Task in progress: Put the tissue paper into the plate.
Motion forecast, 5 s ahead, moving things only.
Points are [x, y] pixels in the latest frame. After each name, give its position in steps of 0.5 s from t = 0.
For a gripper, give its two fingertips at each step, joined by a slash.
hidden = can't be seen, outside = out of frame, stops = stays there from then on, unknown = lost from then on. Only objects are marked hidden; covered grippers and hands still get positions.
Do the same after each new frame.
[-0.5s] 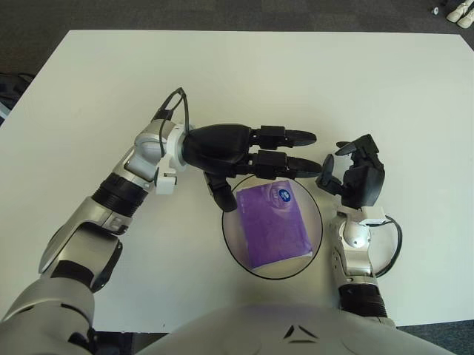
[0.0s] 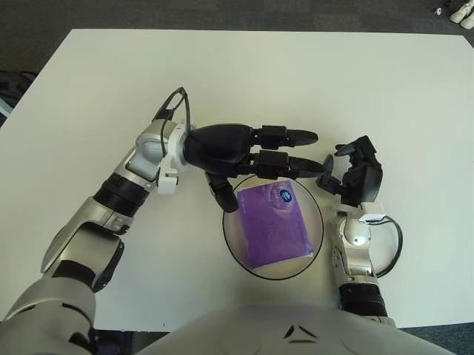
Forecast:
left gripper: [233, 211]/[323, 170] [227, 174]/[284, 143] [221, 137]/[245, 115] [216, 110]/[212, 96] [209, 119]/[203, 107] [205, 129]/[198, 119] [207, 138]/[203, 127] [211, 143]/[209, 133] [211, 149]/[210, 139] stops
right gripper: [330, 155]/[335, 154] [327, 157]/[332, 155] [325, 158]/[330, 156] [324, 160]/[328, 158] [324, 160]/[328, 158] [324, 160]/[328, 158] [325, 161]/[330, 160] stops

